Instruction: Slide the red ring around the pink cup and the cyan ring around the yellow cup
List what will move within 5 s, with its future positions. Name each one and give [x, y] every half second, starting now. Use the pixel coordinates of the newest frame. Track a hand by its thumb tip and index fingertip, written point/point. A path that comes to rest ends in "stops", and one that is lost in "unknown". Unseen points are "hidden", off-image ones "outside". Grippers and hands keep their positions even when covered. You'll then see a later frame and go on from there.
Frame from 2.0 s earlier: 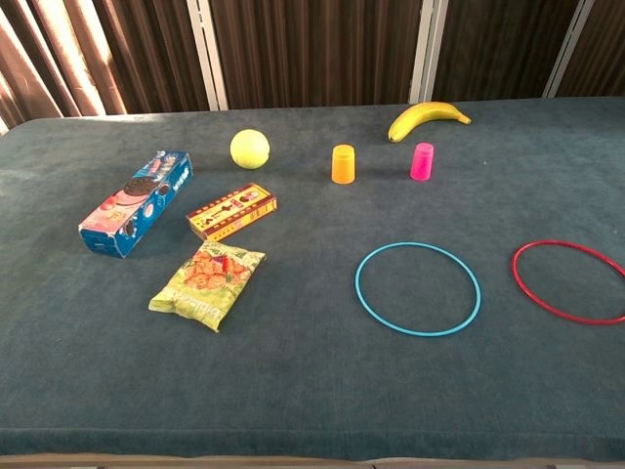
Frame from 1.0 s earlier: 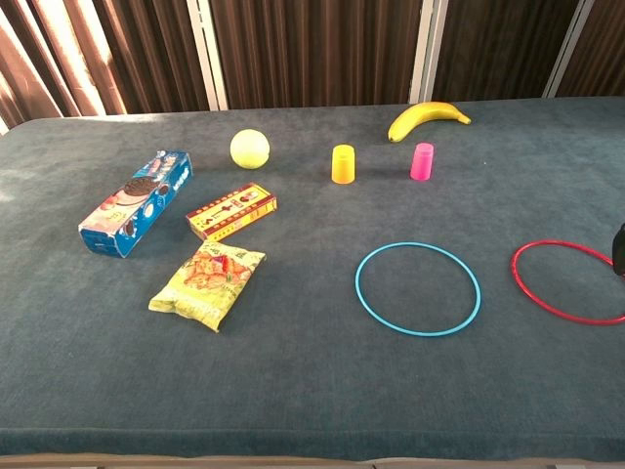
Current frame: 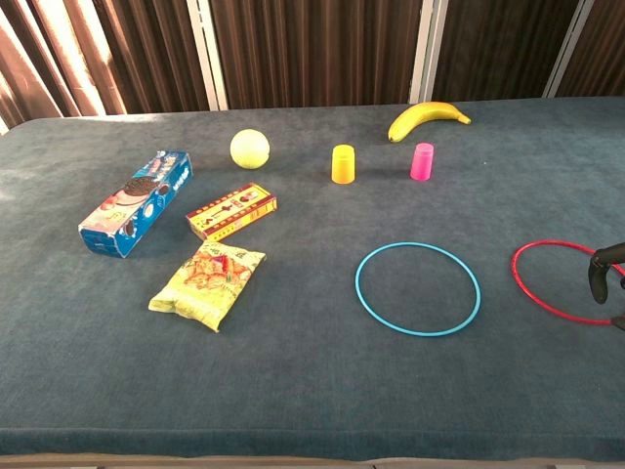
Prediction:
red ring: [579, 282] [579, 282] [581, 283] [581, 281] [567, 257] [513, 181] [452, 153] [442, 154] [444, 174] [444, 182] [443, 183]
five-fingered robot hand: [612, 320]/[602, 302] [612, 328]/[603, 311] [613, 330]/[609, 318] [614, 322]/[614, 314] [604, 292]/[603, 285] [549, 206]/[548, 199] [479, 172]/[478, 165] [465, 173]/[465, 166] [468, 175]/[460, 155] [461, 192]/[455, 174] [508, 273]/[506, 257]

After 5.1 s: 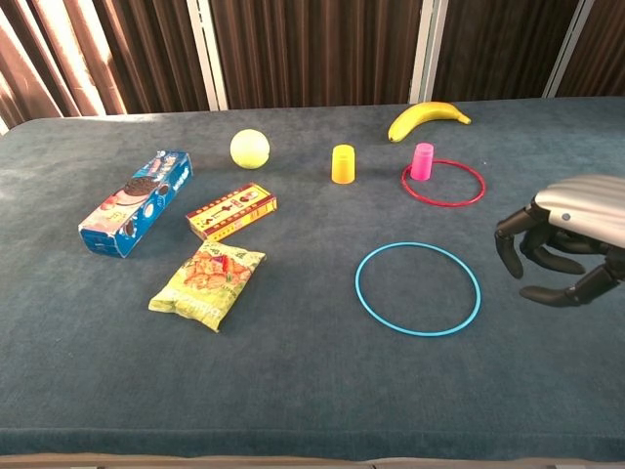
cyan ring: [418, 289] [418, 289] [418, 289] [418, 289] [419, 288] [417, 280] [395, 251] [365, 171] [354, 143] [362, 153] [367, 175]
five-fingered robot hand: [520, 292]/[519, 277] [499, 320]/[491, 314] [466, 330]/[447, 321] [460, 336]/[442, 326] [458, 339]/[447, 329] [454, 328]/[454, 324] [439, 274]/[434, 269] [400, 186]/[397, 181] [381, 157]/[379, 151] [385, 164]/[383, 158] [391, 187]/[386, 170]

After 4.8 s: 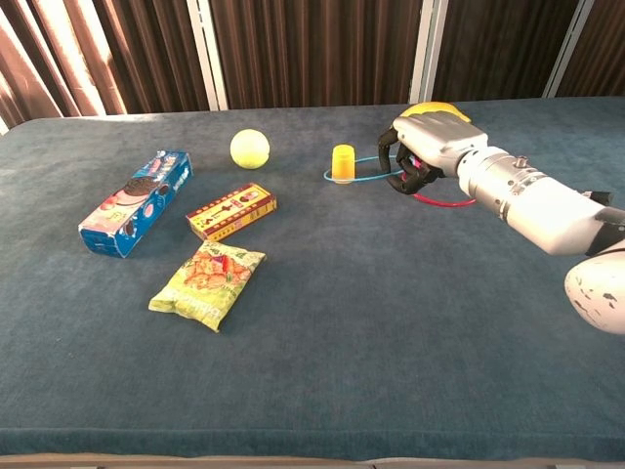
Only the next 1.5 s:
cyan ring: [366, 169] [369, 184] stops
five-fingered robot hand: [389, 178]/[387, 172] [394, 200]/[384, 168] [432, 210]/[411, 158] [600, 247]/[539, 131]

